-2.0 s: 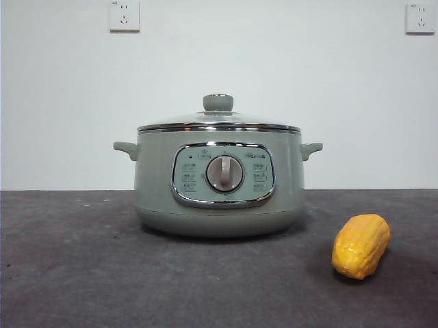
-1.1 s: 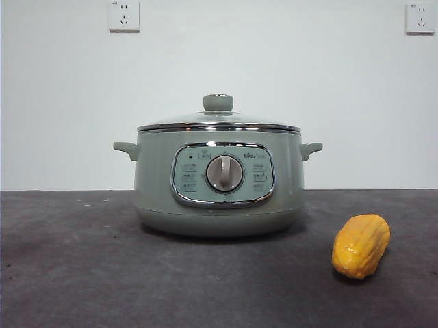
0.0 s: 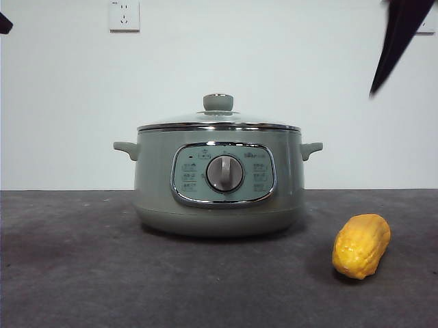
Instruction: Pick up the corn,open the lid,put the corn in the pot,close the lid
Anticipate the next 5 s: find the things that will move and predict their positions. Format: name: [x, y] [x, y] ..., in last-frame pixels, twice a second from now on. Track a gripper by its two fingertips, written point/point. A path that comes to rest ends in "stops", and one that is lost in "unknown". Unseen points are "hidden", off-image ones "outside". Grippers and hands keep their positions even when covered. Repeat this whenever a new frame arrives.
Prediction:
yellow corn cob: [361, 246] [361, 246] [361, 243] [392, 198] [434, 112] [436, 84] [434, 83] [431, 83] [433, 83] [424, 81] [342, 57]
glass pot lid: [218, 118] [218, 118] [218, 118] [218, 118] [218, 118] [218, 118] [218, 118] [218, 118] [220, 118] [216, 73] [155, 50]
left gripper: [10, 30]/[51, 0] [5, 41]/[46, 0] [4, 59]/[38, 0] [25, 66]/[62, 0] [93, 61]/[135, 14] [170, 77]/[218, 58] [199, 110]/[243, 97] [202, 110]/[238, 103] [206, 109]/[231, 105] [200, 57]/[227, 52] [144, 33]/[168, 30]
right gripper: [372, 96]/[437, 113] [337, 211]/[407, 224] [334, 250]/[397, 258] [377, 209]/[406, 208] [435, 132]/[437, 130] [437, 104]/[437, 101] [435, 101]/[437, 99] [430, 100]/[437, 97] [434, 101]/[437, 98] [417, 96]/[437, 89] [318, 61]/[369, 56]

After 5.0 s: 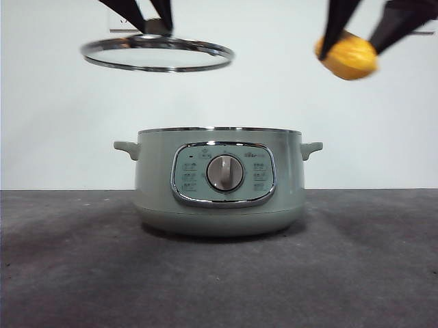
yellow corn cob: [346, 55] [255, 104] hidden hidden hidden hidden hidden hidden hidden hidden hidden
glass pot lid: [157, 51] [107, 47] [81, 47] [79, 47] [92, 46] [142, 42] [204, 60] [214, 106] [221, 116] stops
left gripper: [146, 33]/[170, 30] [96, 29]/[122, 28] [70, 28]/[97, 27] [66, 27]/[93, 27] [79, 26]/[106, 24] [128, 20]/[155, 17] [187, 40]/[215, 36] [200, 86]/[228, 85] [206, 102]/[232, 99] [207, 108]/[231, 103] [205, 109]/[229, 104]
right gripper: [322, 59]/[374, 54] [236, 107]/[271, 105] [205, 150]/[234, 151] [201, 175]/[236, 176] [193, 174]/[247, 175] outside outside outside outside outside outside

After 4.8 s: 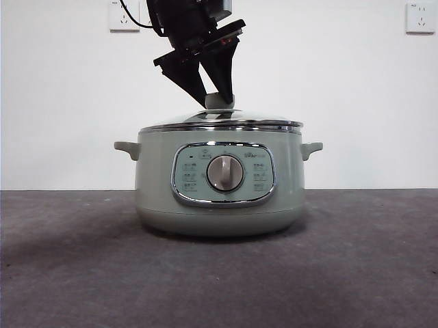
left gripper: [207, 109]/[230, 103] [204, 109]/[228, 105] [201, 109]/[232, 105] [175, 30]/[207, 18] outside outside outside outside outside outside outside

